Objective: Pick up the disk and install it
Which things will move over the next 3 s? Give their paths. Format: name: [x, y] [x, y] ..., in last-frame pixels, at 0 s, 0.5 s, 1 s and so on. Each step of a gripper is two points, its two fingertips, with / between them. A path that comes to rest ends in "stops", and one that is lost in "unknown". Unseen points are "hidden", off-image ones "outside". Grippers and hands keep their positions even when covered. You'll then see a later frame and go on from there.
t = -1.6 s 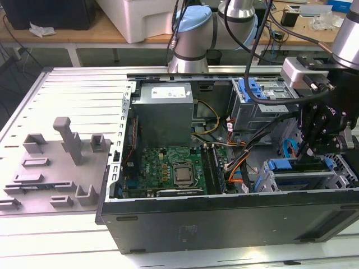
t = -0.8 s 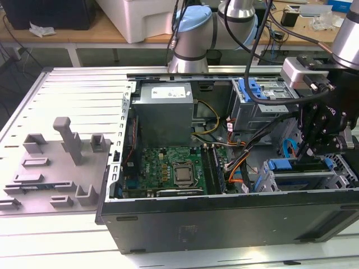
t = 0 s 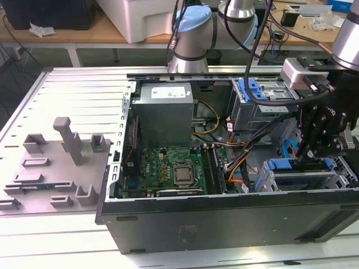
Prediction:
gripper: [302, 155]/[305, 160] [306, 148]/[309, 153] [310, 140]/[314, 146] [310, 136]/[314, 142] [302, 131]/[306, 136] [294, 127]/[297, 132] [285, 127]/[287, 130]

